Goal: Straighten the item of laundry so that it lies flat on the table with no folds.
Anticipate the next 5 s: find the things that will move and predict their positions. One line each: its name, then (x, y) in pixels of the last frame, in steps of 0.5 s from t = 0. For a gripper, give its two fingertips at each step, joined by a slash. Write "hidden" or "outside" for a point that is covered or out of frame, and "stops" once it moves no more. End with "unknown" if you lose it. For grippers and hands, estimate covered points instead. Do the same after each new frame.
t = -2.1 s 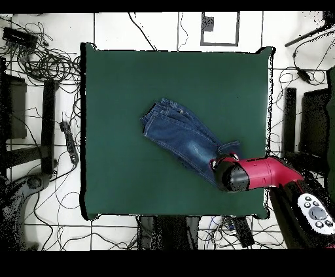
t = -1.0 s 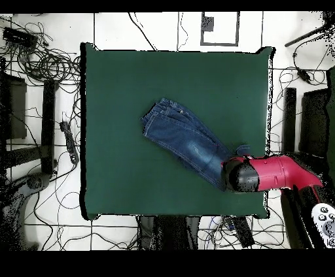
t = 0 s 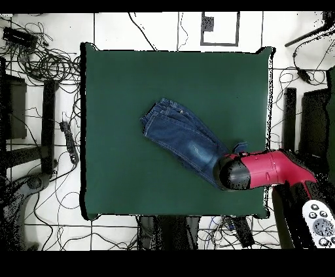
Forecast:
blue jeans: (193, 145) (193, 145) (195, 147) (197, 149) (198, 151) (199, 151) (202, 153) (203, 155) stops
gripper: (235, 159)/(235, 159) (239, 163)/(239, 163) (243, 171)/(243, 171) (245, 185)/(245, 185) (247, 195)/(247, 195) (248, 197)/(248, 197) (256, 204)/(256, 204) (260, 208)/(261, 208) (257, 210)/(267, 208) (257, 210)/(268, 208) (250, 206)/(260, 204)

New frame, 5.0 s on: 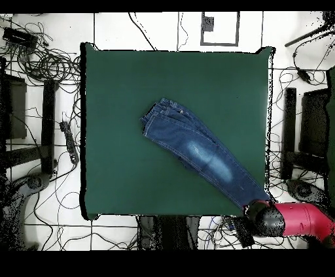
gripper: (252, 207)/(263, 205) (244, 201)/(254, 198) (241, 198)/(251, 196) (239, 194)/(249, 192) (236, 187)/(246, 185) (232, 181)/(242, 178) (230, 178)/(240, 176) (227, 176)/(237, 174) (222, 172)/(232, 169) (214, 166)/(224, 163) (206, 163)/(216, 159)

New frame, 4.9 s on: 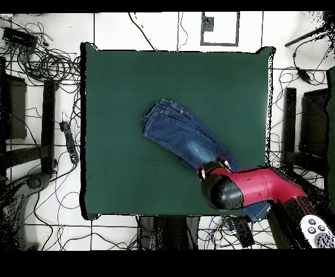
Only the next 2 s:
gripper: (206, 163)/(216, 159) (202, 161)/(212, 156) (198, 159)/(207, 154) (191, 159)/(201, 154) (187, 156)/(197, 152)

